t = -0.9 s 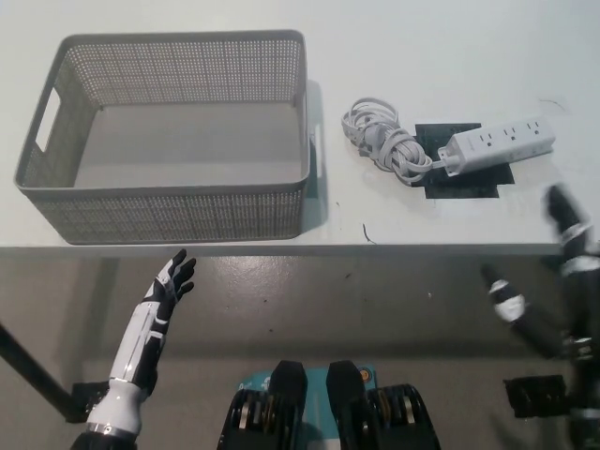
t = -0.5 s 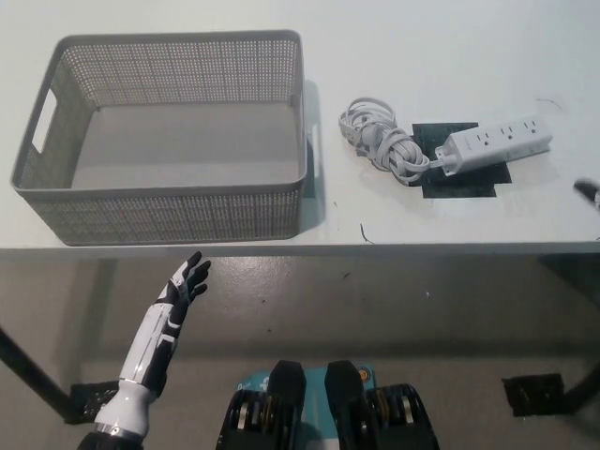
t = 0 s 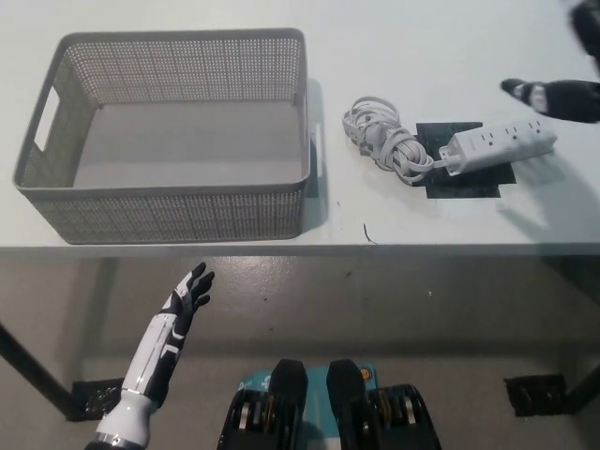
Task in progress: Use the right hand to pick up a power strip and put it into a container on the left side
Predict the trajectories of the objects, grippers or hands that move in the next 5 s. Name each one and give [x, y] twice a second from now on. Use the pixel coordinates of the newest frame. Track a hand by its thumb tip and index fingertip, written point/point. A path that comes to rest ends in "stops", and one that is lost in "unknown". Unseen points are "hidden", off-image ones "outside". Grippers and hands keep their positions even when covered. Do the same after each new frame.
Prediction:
white power strip with coiled cord: [450, 144] [450, 144] [450, 144] [450, 144] [458, 151] [464, 159] [467, 134] [469, 75] hidden hidden [141, 2]
left robot hand: [190, 296]/[204, 263] [191, 306]/[206, 267] [192, 313]/[207, 269] [193, 317]/[207, 271] [193, 322]/[208, 276] [193, 323]/[208, 276] [194, 323]/[208, 276] [195, 324]/[209, 277] stops
right robot hand: [502, 85]/[567, 5] [471, 124]/[459, 27] [446, 170]/[421, 80] [442, 197]/[417, 118] [438, 180]/[428, 139] [436, 172]/[431, 134] [432, 131]/[427, 88] [434, 56]/[429, 9] outside outside outside

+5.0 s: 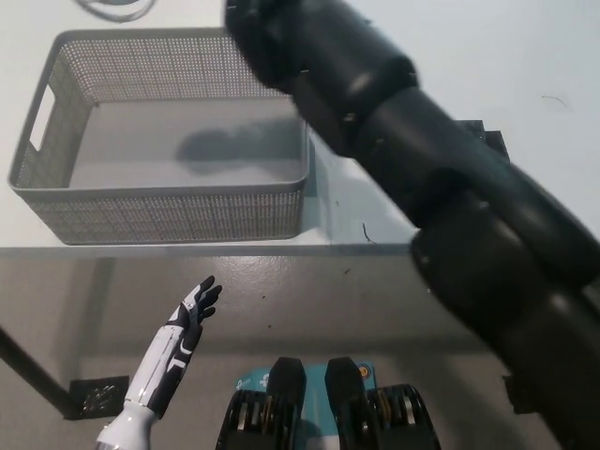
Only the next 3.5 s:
white power strip with coiled cord: [141, 2] [103, 21] [155, 64] [194, 129] [209, 137] [210, 130] stops
left robot hand: [200, 325]/[214, 276] [209, 323]/[223, 274] [211, 324]/[225, 276] [213, 319]/[227, 271] [215, 318]/[228, 271] [217, 319]/[229, 273] stops
right robot hand: outside outside [120, 11]/[111, 0] [172, 98]/[140, 25] [200, 125]/[166, 53] [221, 117]/[205, 57] [253, 29]/[262, 0] [329, 46]/[354, 0]

